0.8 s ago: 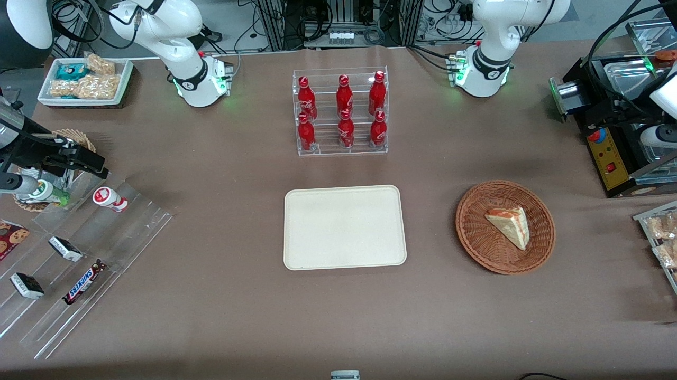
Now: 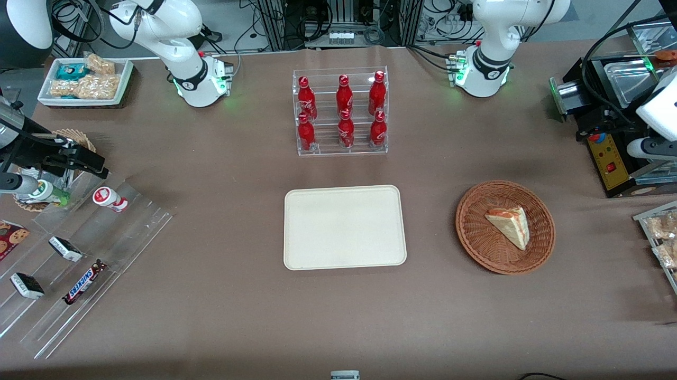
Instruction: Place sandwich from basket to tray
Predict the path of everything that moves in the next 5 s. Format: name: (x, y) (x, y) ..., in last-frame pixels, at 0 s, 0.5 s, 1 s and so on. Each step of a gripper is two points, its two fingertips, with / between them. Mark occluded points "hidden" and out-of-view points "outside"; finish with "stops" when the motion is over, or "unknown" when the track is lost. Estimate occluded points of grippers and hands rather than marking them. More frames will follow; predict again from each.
triangular sandwich: (511, 225) (511, 225) (511, 225) (511, 225) (511, 225) (507, 227) (457, 239) (388, 239) (348, 235) (344, 233) (344, 232)
gripper: (579, 137)/(624, 140) (546, 179)/(583, 180) (524, 201)/(554, 195) (519, 222)/(535, 200) (512, 229)/(523, 207) (512, 226)/(516, 217) (462, 236)/(468, 230) (376, 231)/(381, 229) (342, 220)/(347, 219) (331, 226)/(349, 222) (363, 214)/(397, 203)

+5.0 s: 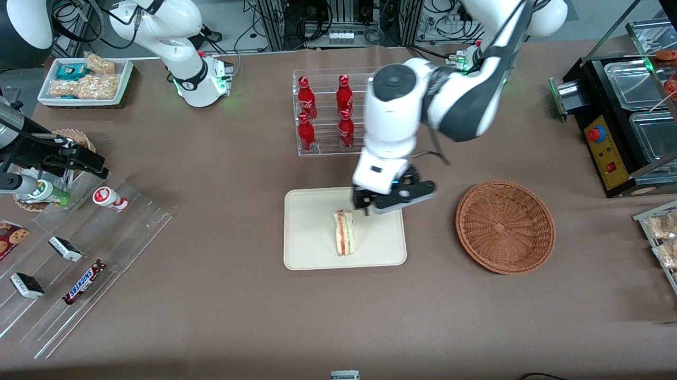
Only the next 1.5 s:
gripper: (367, 213)/(401, 202) (468, 210)/(504, 200) (537, 178)/(578, 173) (590, 139)/(636, 143)

